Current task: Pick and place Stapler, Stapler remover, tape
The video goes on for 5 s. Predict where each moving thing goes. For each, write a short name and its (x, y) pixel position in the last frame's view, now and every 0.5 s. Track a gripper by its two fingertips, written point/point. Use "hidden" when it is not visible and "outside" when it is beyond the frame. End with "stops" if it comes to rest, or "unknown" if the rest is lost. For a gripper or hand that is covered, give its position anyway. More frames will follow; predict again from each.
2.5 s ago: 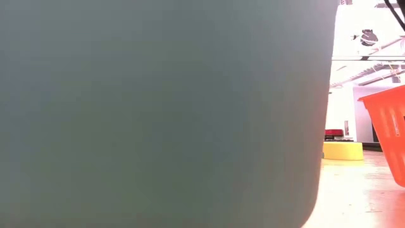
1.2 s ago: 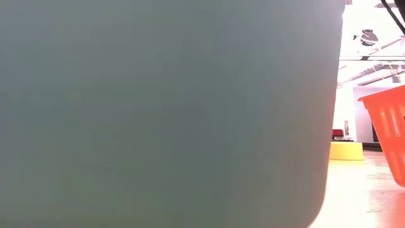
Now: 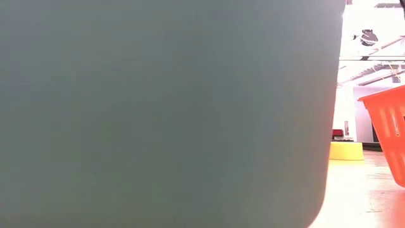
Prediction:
black gripper: outside outside outside outside outside outside outside (339, 11)/(344, 12) (345, 14)/(350, 15) (350, 14)/(355, 15) (348, 9)/(353, 10)

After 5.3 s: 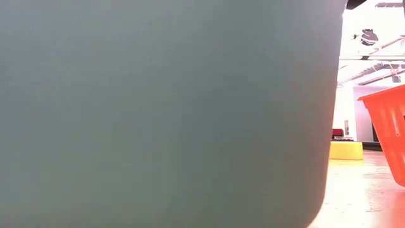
black gripper: (347, 9)/(351, 10) (347, 9)/(351, 10) (347, 9)/(351, 10) (347, 9)/(351, 10) (348, 8)/(353, 9) (345, 45)/(350, 45) (339, 106)/(344, 107) (340, 141)/(346, 141) (337, 143)/(344, 143) (337, 140)/(344, 140) (336, 131)/(342, 131)

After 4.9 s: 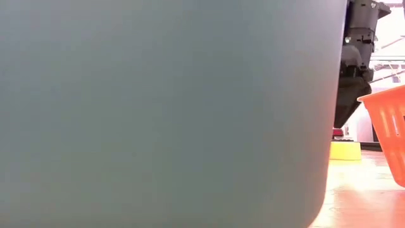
black gripper: (334, 127)/(340, 128) (342, 144)/(348, 144) (338, 146)/(344, 146) (330, 144)/(336, 144) (330, 144)/(335, 144) (333, 130)/(339, 130) (334, 145)/(347, 144) (337, 155)/(352, 153) outside outside outside

